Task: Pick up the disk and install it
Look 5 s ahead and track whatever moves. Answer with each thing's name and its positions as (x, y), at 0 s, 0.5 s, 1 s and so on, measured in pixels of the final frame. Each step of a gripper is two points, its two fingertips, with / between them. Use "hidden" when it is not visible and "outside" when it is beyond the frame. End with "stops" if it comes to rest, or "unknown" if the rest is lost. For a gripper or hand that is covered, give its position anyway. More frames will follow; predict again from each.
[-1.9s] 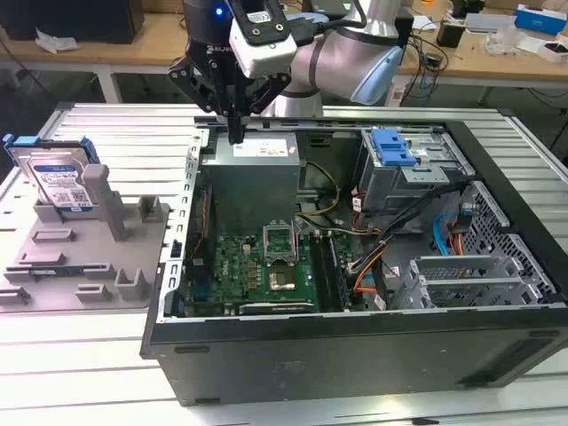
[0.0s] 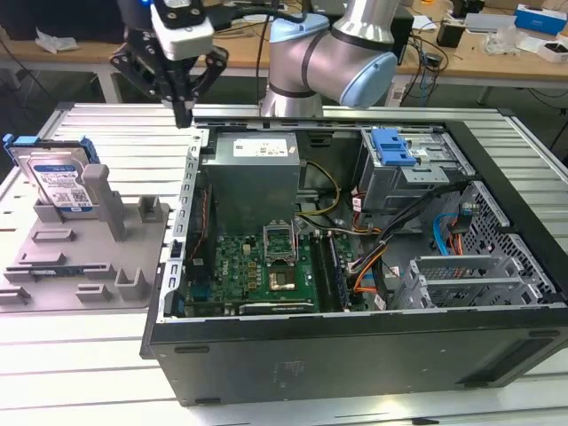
gripper: (184, 124)/(184, 124) (158, 119)/(158, 119) (138, 118)/(137, 118) (114, 116)/(114, 116) (94, 112)/(93, 112) (79, 110)/(79, 110) (67, 110)/(67, 110) stops

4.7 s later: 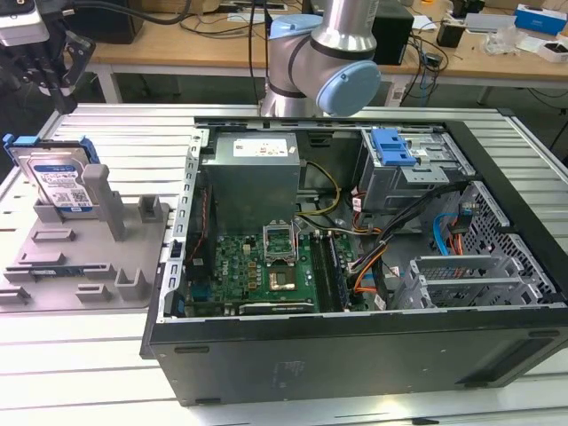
gripper: (66, 110)/(66, 110) (66, 110)/(65, 110) (65, 110)/(65, 111) (65, 111)/(64, 111) (72, 110)/(55, 113) (77, 107)/(47, 116) (76, 107)/(47, 117) (75, 107)/(47, 118) (75, 105)/(45, 119) (76, 105)/(47, 121) (75, 106)/(49, 122)

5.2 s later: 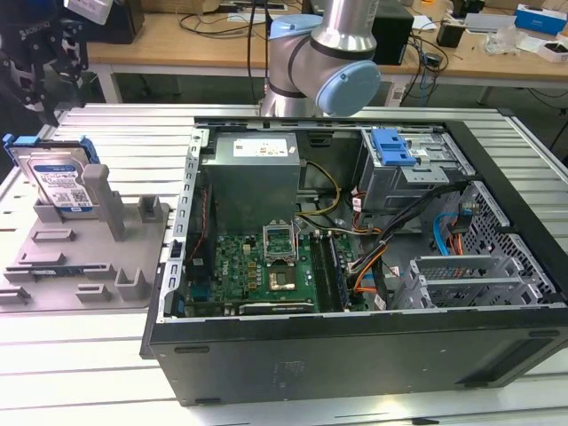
gripper: (74, 106)/(49, 123) (73, 106)/(51, 124) (74, 107)/(54, 125) (73, 108)/(57, 126) (73, 108)/(58, 126) (70, 108)/(55, 126) (56, 108)/(41, 126) (45, 109)/(29, 127) (38, 112)/(22, 131) (36, 116)/(21, 134) (34, 119)/(19, 137)

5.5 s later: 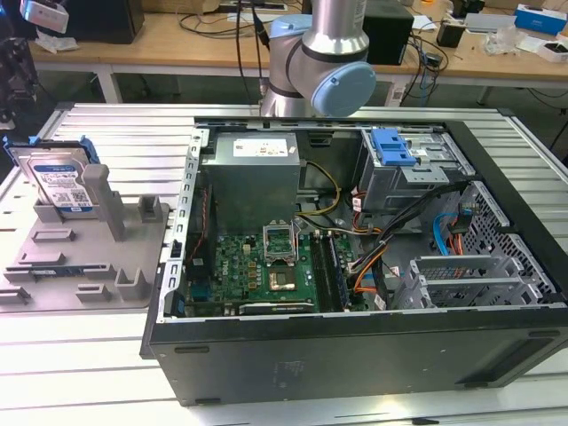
gripper: (32, 122)/(18, 141) (33, 125)/(19, 144) (35, 130)/(22, 149) (35, 133)/(22, 152) (36, 136)/(23, 155) (38, 140)/(25, 159) (40, 144)/(27, 163) (40, 146)/(28, 165) (40, 150)/(30, 165) stops

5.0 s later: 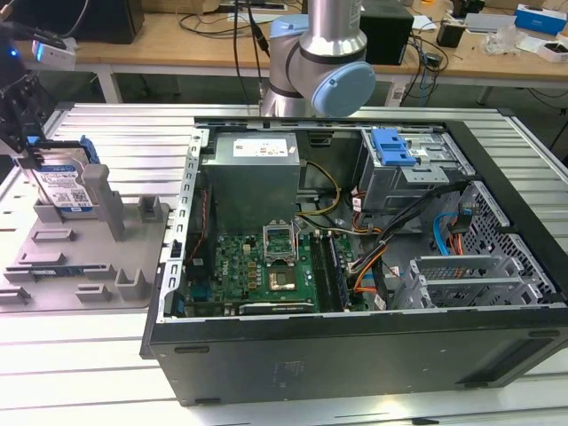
hard disk in blue caddy: (63, 179) (63, 179) (63, 179) (63, 179) (63, 179) (63, 178) (63, 178) (63, 178) (62, 176) (59, 165) (56, 154)
gripper: (40, 151)/(30, 167) (41, 152)/(31, 168) (41, 153)/(31, 169) (41, 153)/(31, 169) (41, 153)/(31, 169) (40, 156)/(33, 167) (40, 156)/(33, 167) (40, 156)/(33, 167) (39, 154)/(32, 166) (37, 148)/(29, 159) (32, 135)/(24, 146)

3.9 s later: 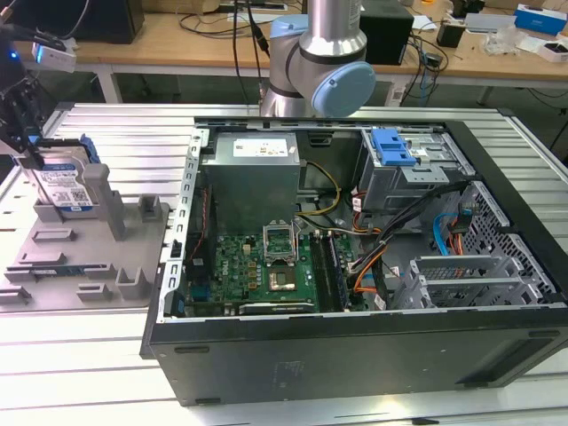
hard disk in blue caddy: (63, 178) (60, 167) (57, 156) (53, 145) (50, 134) (46, 120) (42, 105) (36, 83) (30, 59) (32, 59) (42, 63)
gripper: (39, 155)/(32, 167) (37, 150)/(30, 161) (33, 138)/(25, 150) (29, 124)/(20, 136) (23, 107)/(14, 119) (15, 89)/(5, 100) (7, 68)/outside outside outside outside (2, 22)/outside

